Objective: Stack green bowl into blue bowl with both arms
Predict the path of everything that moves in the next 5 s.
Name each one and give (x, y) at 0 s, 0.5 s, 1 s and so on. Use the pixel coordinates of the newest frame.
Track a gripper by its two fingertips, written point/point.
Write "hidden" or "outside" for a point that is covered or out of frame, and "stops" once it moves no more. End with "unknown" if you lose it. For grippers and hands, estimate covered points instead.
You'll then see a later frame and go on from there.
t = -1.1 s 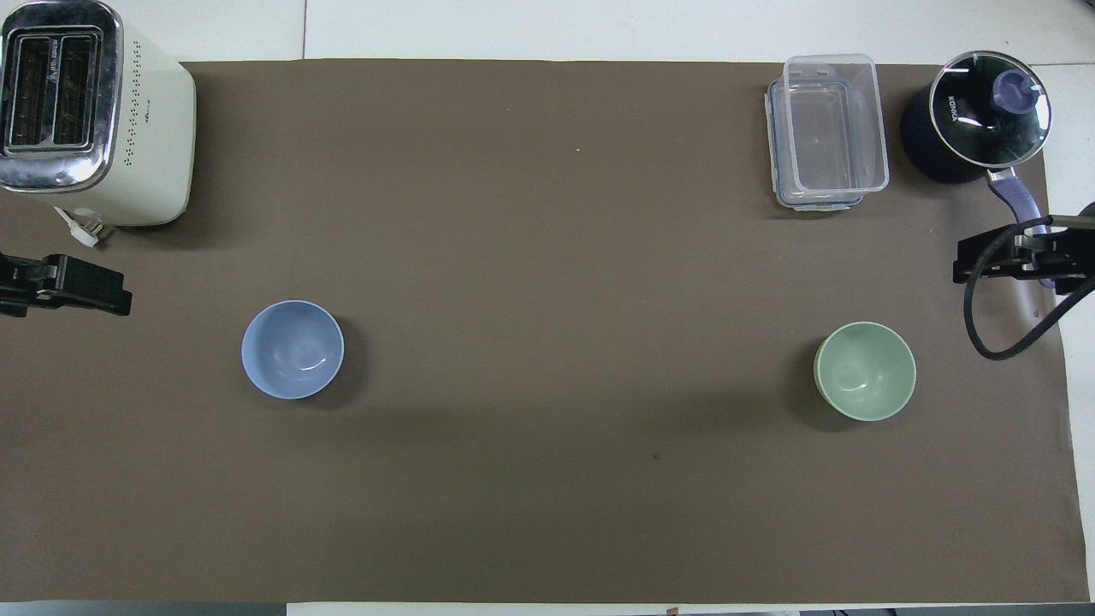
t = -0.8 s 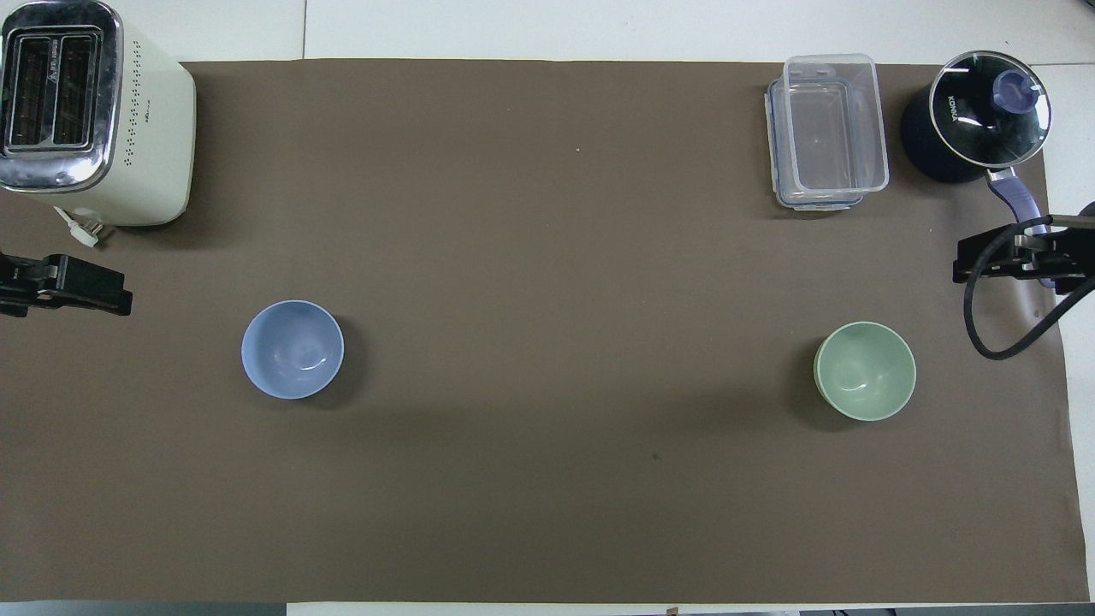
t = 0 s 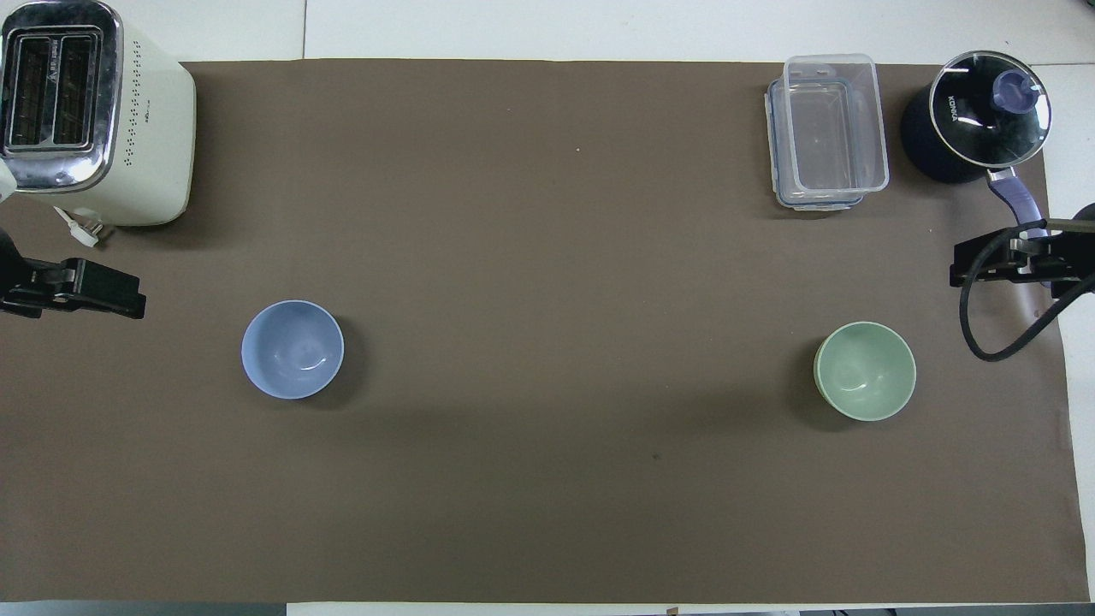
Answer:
blue bowl: (293, 349) (293, 349) (293, 349) (294, 352) (309, 353) (435, 324) (565, 380) stops
green bowl: (864, 371) (864, 371) (864, 371) (864, 371) (863, 370) (862, 354) (883, 321) (812, 304) (696, 310) (591, 335) (576, 342)
robot's left gripper: (139, 305)/(43, 306) (221, 330)/(144, 330) (276, 355)/(213, 354) (272, 353)/(232, 351) (255, 344)/(252, 344) (406, 320)/(402, 320) (518, 373)/(514, 373) (527, 374)/(522, 374) (502, 339)/(453, 340) (224, 268)/(148, 276) (147, 281)/(54, 283)
robot's right gripper: (1047, 288)/(953, 278) (1011, 331)/(929, 321) (980, 346)/(907, 339) (951, 361)/(886, 356) (928, 367)/(884, 363) (905, 361)/(902, 361) (935, 320)/(932, 319) (863, 299)/(860, 299) (740, 311)/(737, 310) (646, 339)/(643, 339) (627, 345)/(625, 345)

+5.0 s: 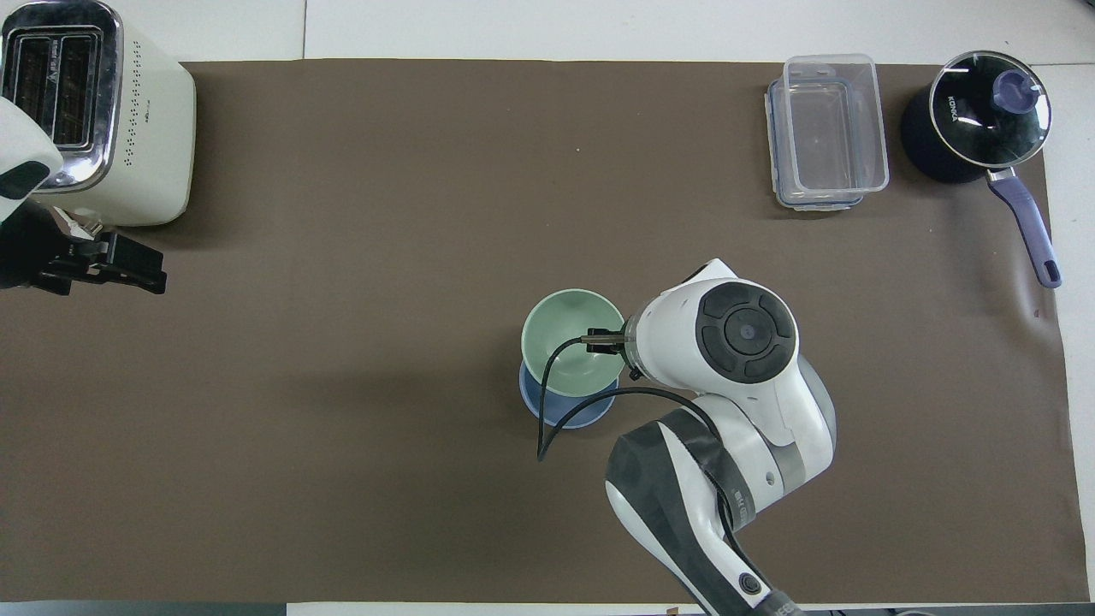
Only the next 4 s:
green bowl: (575, 342) (576, 353) (571, 360) (571, 370) (568, 375) stops
robot's left gripper: (142, 281)/(48, 283) (122, 293)/(23, 295) (140, 298)/(45, 300) stops
robot's right gripper: (628, 346)/(625, 346) (627, 354)/(624, 354) (624, 360)/(621, 360) (623, 367)/(620, 367) (618, 373)/(615, 373) (645, 363)/(595, 366) (790, 323)/(717, 316) (936, 272)/(855, 254) (1002, 246)/(912, 225)

